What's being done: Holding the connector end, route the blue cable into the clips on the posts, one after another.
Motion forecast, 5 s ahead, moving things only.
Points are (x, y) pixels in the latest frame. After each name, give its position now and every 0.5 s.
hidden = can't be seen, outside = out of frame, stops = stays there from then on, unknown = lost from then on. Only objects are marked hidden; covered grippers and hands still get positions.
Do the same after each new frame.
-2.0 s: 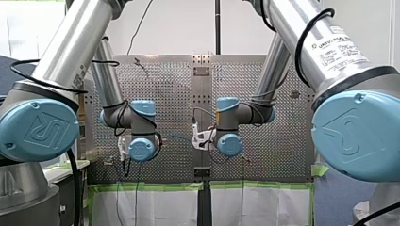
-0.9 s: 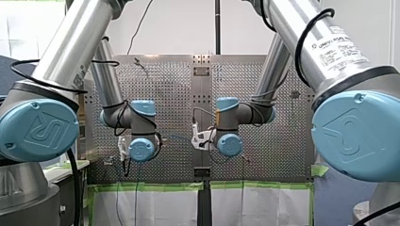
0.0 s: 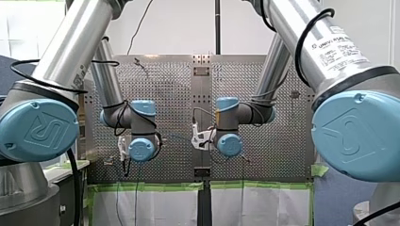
blue cable: (139, 169) (139, 169) (139, 169) (139, 169) (139, 169) (139, 169) (139, 169) (139, 171) (139, 174) (139, 176) (138, 177)
robot's left gripper: (157, 138) (157, 138) (157, 138) (157, 138) (157, 138) (157, 138) (157, 138) (157, 138) (157, 138) (157, 152) (155, 161)
robot's right gripper: (213, 134) (213, 134) (213, 134) (213, 134) (213, 134) (213, 134) (213, 134) (213, 134) (213, 134) (205, 145) (209, 164)

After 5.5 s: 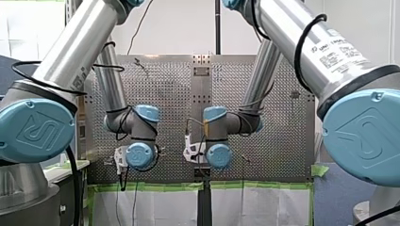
blue cable: (138, 178) (132, 169) (131, 157) (131, 149) (125, 137) (120, 130) (120, 126) (123, 127) (116, 128) (106, 129) (114, 129)
robot's left gripper: (155, 151) (149, 140) (148, 121) (145, 101) (139, 81) (136, 65) (134, 54) (133, 54) (128, 59) (127, 61) (127, 62)
robot's right gripper: (208, 149) (198, 124) (195, 101) (193, 99) (187, 78) (184, 66) (179, 63) (177, 55) (174, 59) stops

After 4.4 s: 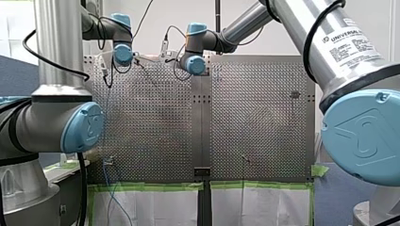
blue cable: (105, 129) (112, 129) (121, 130) (116, 131) (115, 132) (117, 132) (119, 132) (122, 131) (126, 133) (130, 135) (133, 133)
robot's left gripper: (126, 59) (128, 62) (129, 65) (126, 65) (128, 67) (127, 70) (126, 71) (124, 67) (126, 77) (128, 80) (128, 66)
robot's right gripper: (174, 57) (173, 58) (174, 60) (179, 62) (180, 61) (183, 61) (186, 62) stops

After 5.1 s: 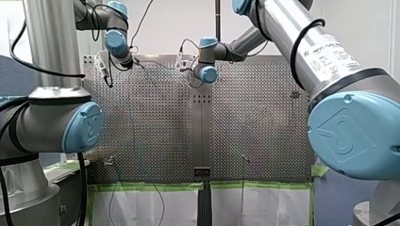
robot's left gripper: (129, 62) (133, 59) (136, 58) (136, 58) (133, 58) (133, 57) (141, 59) (149, 60) (150, 61) (150, 67) (151, 66)

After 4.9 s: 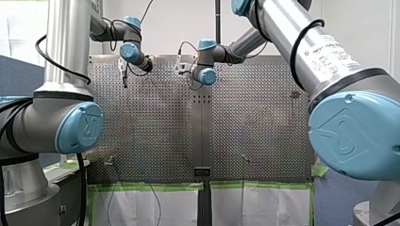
blue cable: (130, 132) (130, 132) (129, 132) (129, 132) (130, 132) (131, 132) (126, 132) (120, 130) (125, 128) (126, 126) (127, 124)
robot's left gripper: (151, 66) (150, 65) (151, 65) (151, 65) (152, 67) (157, 77) (162, 88) (167, 98) (171, 104) (181, 115) (186, 131)
robot's right gripper: (185, 69) (185, 69) (185, 69) (185, 70) (187, 71) (188, 79) (191, 91) (196, 104) (202, 114) (210, 123) (219, 134)

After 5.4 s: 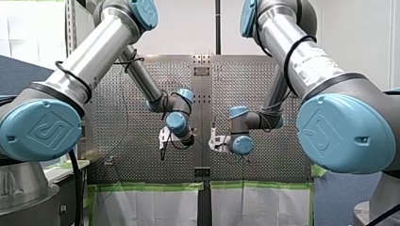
blue cable: (127, 122) (124, 119) (125, 118) (127, 117) (129, 117) (132, 117) (135, 117) (139, 116) (142, 116) stops
robot's left gripper: (191, 141) (197, 148) (202, 161) (205, 166) (214, 175) (221, 183) (231, 169) (234, 164) (234, 165) (234, 171) (236, 166)
robot's right gripper: (225, 144) (230, 152) (237, 159) (244, 172) (250, 171) (260, 172) (263, 171) (266, 173) (273, 170) (266, 169) (264, 166)

